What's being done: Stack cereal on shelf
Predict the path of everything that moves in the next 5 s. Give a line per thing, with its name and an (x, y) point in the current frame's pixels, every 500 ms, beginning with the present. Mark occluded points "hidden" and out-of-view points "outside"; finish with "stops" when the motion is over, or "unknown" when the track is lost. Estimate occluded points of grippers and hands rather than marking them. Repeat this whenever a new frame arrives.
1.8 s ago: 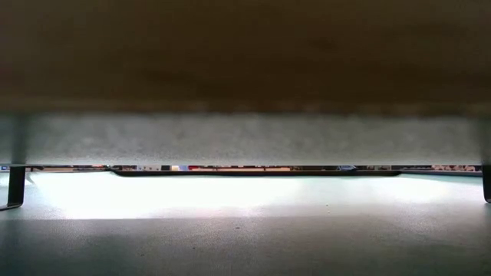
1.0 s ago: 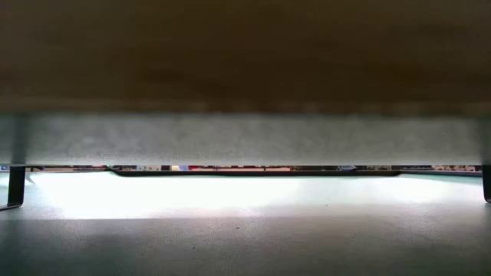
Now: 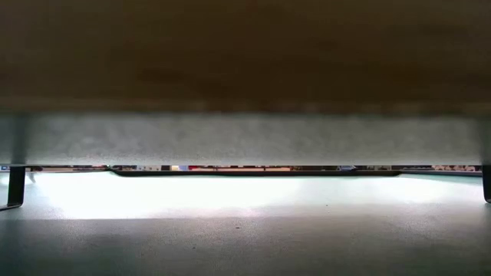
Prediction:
small pink cereal box: hidden hidden hidden hidden hidden (201, 118) (200, 119) (198, 127) (196, 136) (194, 142) (193, 148)

